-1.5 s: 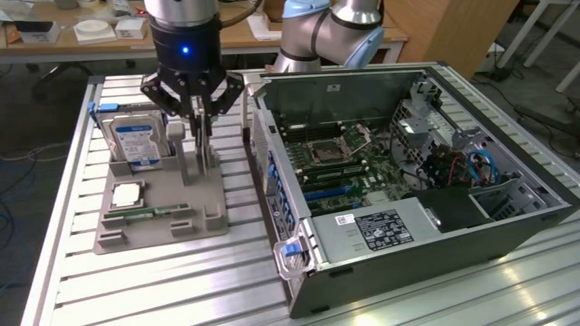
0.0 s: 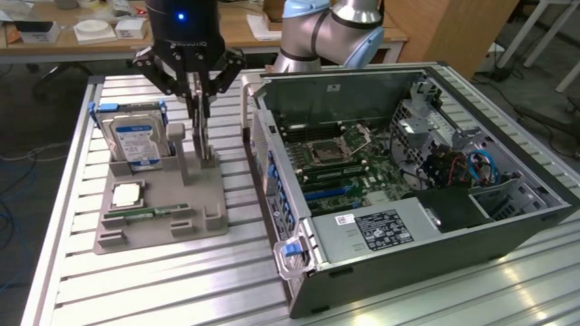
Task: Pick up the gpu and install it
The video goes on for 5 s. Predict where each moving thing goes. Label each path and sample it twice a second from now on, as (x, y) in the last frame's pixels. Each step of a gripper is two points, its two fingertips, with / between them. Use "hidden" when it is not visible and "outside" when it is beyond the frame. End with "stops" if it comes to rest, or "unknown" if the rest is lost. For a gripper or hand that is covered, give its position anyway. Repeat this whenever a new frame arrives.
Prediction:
graphics card: (198, 126) (198, 119) (198, 112) (200, 104) (205, 98) (218, 96) (229, 96) (240, 95) (250, 94) (259, 93) (267, 93)
gripper: (206, 116)/(194, 117) (205, 114)/(194, 115) (204, 103)/(192, 104) (204, 95)/(192, 95) (211, 93)/(199, 93) (224, 92)/(212, 92) (234, 91)/(222, 92) (243, 90)/(231, 91) (253, 89)/(241, 90) (261, 89)/(250, 89) (270, 88)/(259, 89)

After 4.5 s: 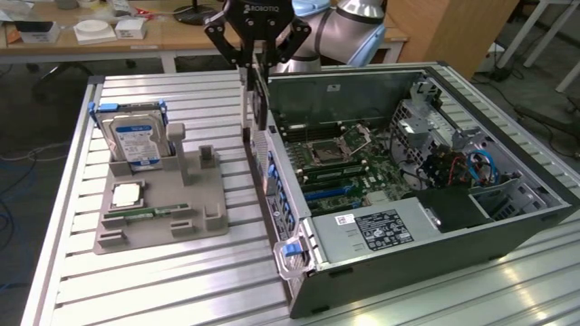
graphics card: (259, 93) (267, 93) (275, 92) (283, 92) (291, 92) (299, 91) (307, 91) (312, 90) (317, 90) (321, 89) (325, 89)
gripper: (261, 89)/(250, 89) (270, 88)/(259, 89) (276, 88)/(265, 88) (283, 87)/(272, 88) (292, 87)/(281, 87) (300, 86)/(289, 86) (307, 85)/(297, 86) (312, 85)/(301, 85) (317, 85)/(307, 85) (320, 84)/(310, 85) (324, 84)/(315, 84)

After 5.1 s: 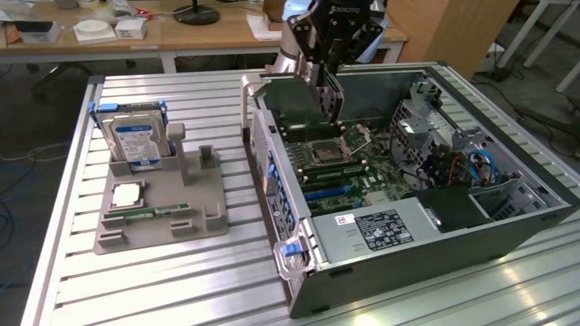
graphics card: (326, 89) (335, 88) (344, 87) (352, 87) (358, 87) (364, 86) stops
gripper: (326, 84)/(316, 84) (335, 83)/(326, 84) (344, 82)/(335, 83) (354, 82)/(344, 82) (360, 81)/(351, 82) (366, 81)/(358, 81) stops

